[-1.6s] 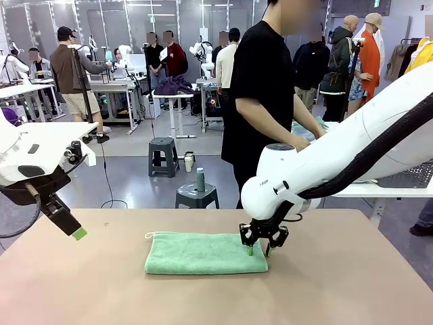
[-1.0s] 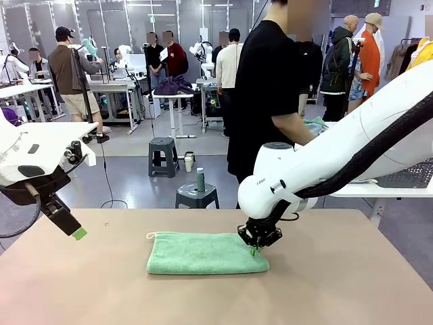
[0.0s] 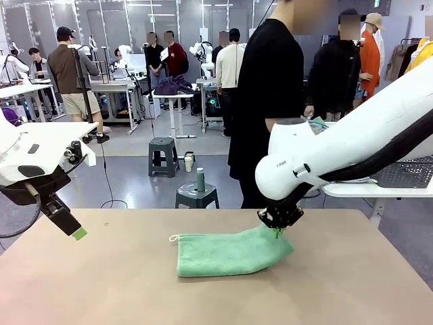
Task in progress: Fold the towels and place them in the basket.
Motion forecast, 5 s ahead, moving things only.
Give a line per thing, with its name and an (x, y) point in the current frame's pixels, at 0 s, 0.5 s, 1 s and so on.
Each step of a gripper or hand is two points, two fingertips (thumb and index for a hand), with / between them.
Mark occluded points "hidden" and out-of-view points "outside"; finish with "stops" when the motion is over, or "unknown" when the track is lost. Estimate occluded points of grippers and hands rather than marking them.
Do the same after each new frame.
light green towel: (232, 253) (225, 253) (218, 253) (212, 253) stops
hand on the left: outside outside (338, 170)/(341, 178) (282, 181)/(277, 189) outside (292, 181)/(280, 190) (290, 184)/(278, 191) outside outside outside outside
robot's right gripper: (279, 236)/(278, 236) (254, 222)/(253, 222) (221, 230)/(220, 230) (201, 239)/(199, 239) (195, 249)/(186, 250) (201, 244)/(177, 246) (203, 238)/(173, 238) (203, 238)/(172, 239) (203, 238)/(172, 239) (201, 237)/(171, 237) (226, 209)/(195, 200)

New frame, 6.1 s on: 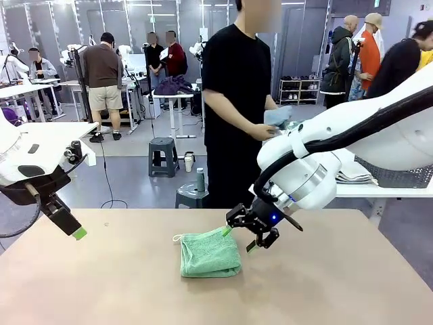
light green towel: (210, 254) (210, 254) (208, 254) (206, 253) (204, 253) (215, 252) (268, 251) (315, 250) (325, 254) (329, 256) (329, 256)
light blue towel: (278, 117) (240, 139) (220, 145) (221, 152) (222, 159) (213, 168) (206, 186) (202, 200) (205, 200) (202, 201) (196, 201)
hand on the left: (275, 128)/(274, 135) (233, 139)/(235, 149) (212, 142)/(214, 152) (213, 143)/(214, 153) (214, 144)/(214, 155) (195, 152)/(192, 161) (183, 162)/(181, 169) (175, 169)/(173, 176) (177, 169)/(176, 176) (174, 170)/(173, 176) (167, 171)/(165, 177)
hand on the right: (278, 111)/(284, 120) (248, 133)/(251, 143) (228, 129)/(229, 139) (229, 136)/(228, 146) (230, 143)/(228, 153) (222, 150)/(222, 159) (223, 161)/(224, 168) (224, 170)/(227, 176) (230, 172)/(232, 178) (228, 173)/(230, 179) (221, 174)/(224, 180)
robot's right gripper: (246, 251)/(224, 235) (238, 262)/(217, 244) (224, 256)/(217, 250) (220, 256)/(216, 252) (219, 255)/(217, 253) (222, 252)/(220, 251) (281, 241)/(279, 240) (332, 247)/(330, 246) (348, 257)/(342, 254) (362, 257)/(339, 246) (360, 243)/(336, 233)

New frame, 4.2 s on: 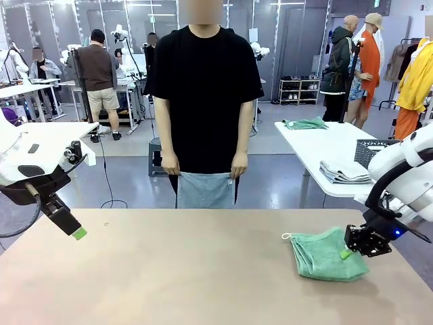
light blue towel: (206, 200) (200, 201) (194, 202) (195, 203) (202, 206) (204, 208) (189, 178) (179, 178) (183, 236) (185, 271) (185, 271)
hand on the left: (179, 169)/(177, 175) (172, 171)/(170, 176) (164, 172)/(162, 177) (168, 173)/(166, 178) (178, 174)/(175, 179) (173, 175)/(171, 180) (142, 124)/(139, 131) (125, 110)/(123, 119) (140, 171)/(137, 182) (166, 195)/(174, 204) (184, 211)/(180, 219)
hand on the right: (232, 173)/(234, 178) (225, 174)/(228, 179) (219, 175)/(221, 180) (221, 176)/(223, 181) (232, 180)/(234, 185) (236, 181)/(239, 187) (239, 125)/(245, 132) (242, 107)/(249, 116) (243, 168)/(251, 179) (264, 191)/(274, 199) (244, 170)/(246, 176)
robot's left gripper: (81, 235)/(66, 214) (81, 235)/(66, 214) (81, 235)/(66, 214) (81, 235)/(66, 214) (81, 235)/(66, 214) (67, 191)/(53, 174) (45, 201)/(33, 184) stops
robot's right gripper: (353, 260)/(341, 254) (361, 250)/(339, 241) (360, 243)/(335, 233) (362, 243)/(337, 234) (362, 243)/(337, 234) (344, 192)/(324, 195) (294, 179)/(280, 195) (292, 182)/(278, 198) stops

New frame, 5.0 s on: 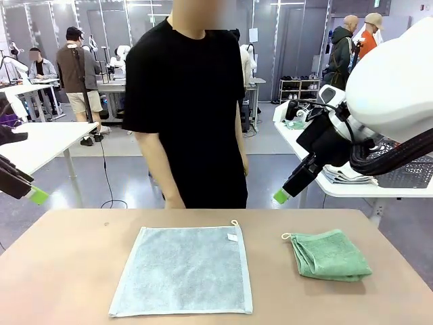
dark green towel: (305, 124) hidden hidden (305, 121) (305, 119) (303, 123) (302, 127) (300, 131) (301, 129) (330, 106) (344, 122)
hand on the left: (184, 211)/(180, 219) (233, 207)/(229, 216) outside outside (287, 134)/(288, 141) (298, 125)/(297, 133) (308, 116)/(306, 124) (319, 107)/(316, 115) (327, 103)/(323, 113) (344, 88)/(342, 97) (336, 117)/(335, 125)
hand on the right: (244, 170)/(246, 176) outside outside outside (298, 98)/(297, 107) (301, 99)/(302, 106) (305, 99)/(307, 106) (308, 100)/(312, 106) (310, 94)/(315, 98) (318, 76)/(326, 79) outside
robot's left gripper: (44, 200)/(32, 183) (71, 234)/(69, 208) (90, 274)/(93, 242) (102, 293)/(113, 259) (103, 292)/(113, 259) (103, 311)/(121, 277) (108, 321)/(121, 288) (113, 321)/(123, 291) outside/(122, 298) outside/(122, 298) (117, 321)/(121, 309)
robot's right gripper: (292, 181)/(278, 198) (261, 219)/(256, 248) (246, 258)/(245, 292) (254, 283)/(254, 318) (254, 282)/(254, 317) (252, 293)/outside (245, 301)/outside (246, 302)/outside (246, 302)/outside (246, 296)/outside (244, 299)/(245, 320)

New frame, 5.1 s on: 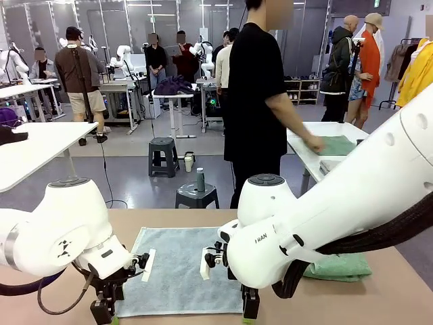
light blue towel: (185, 271) (185, 271) (185, 269) (185, 266) (185, 263) (185, 258) (186, 255) (188, 254) (189, 252) stops
dark green towel: (330, 145) (318, 146) (319, 146) (320, 146) (320, 146) (320, 146) hidden hidden hidden hidden hidden
hand on the left: (322, 143)/(321, 151) (315, 137)/(313, 144) (340, 144)/(336, 154) (341, 145)/(336, 154) (344, 141)/(340, 149) (347, 138)/(342, 145) outside outside outside outside outside
robot's left gripper: (119, 315)/(120, 313) (118, 316)/(121, 308) (120, 305)/(121, 302) (121, 288)/(121, 285) (120, 292)/(121, 288) (116, 271)/(117, 267) (123, 245)/(123, 242) (132, 239)/(133, 236) (142, 234)/(143, 232) (141, 235)/(144, 229) (139, 235)/(144, 219)
robot's right gripper: (245, 304)/(245, 316) (245, 304)/(245, 305) (246, 302)/(246, 304) (245, 293)/(246, 295) (246, 296)/(246, 298) (246, 264)/(246, 266) (246, 243)/(246, 245) (246, 240)/(246, 241) (243, 237)/(243, 238) (241, 235)/(241, 237) (243, 222)/(239, 239)

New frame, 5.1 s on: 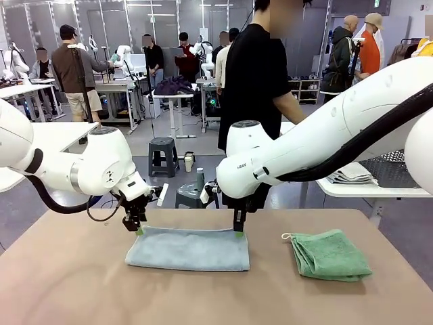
robot's left gripper: (140, 232)/(145, 220) (135, 225)/(142, 205) (127, 231)/(127, 211) (116, 229)/(102, 212) (89, 238)/(75, 218) stops
robot's right gripper: (242, 222)/(239, 236) (245, 207)/(239, 227) (257, 209)/(239, 226) (259, 225)/(232, 233) (257, 230)/(227, 232) (255, 229)/(226, 231) (259, 243)/(230, 242) (257, 253)/(229, 250) (254, 253)/(229, 250) (249, 252)/(232, 250) (240, 250)/(237, 250)

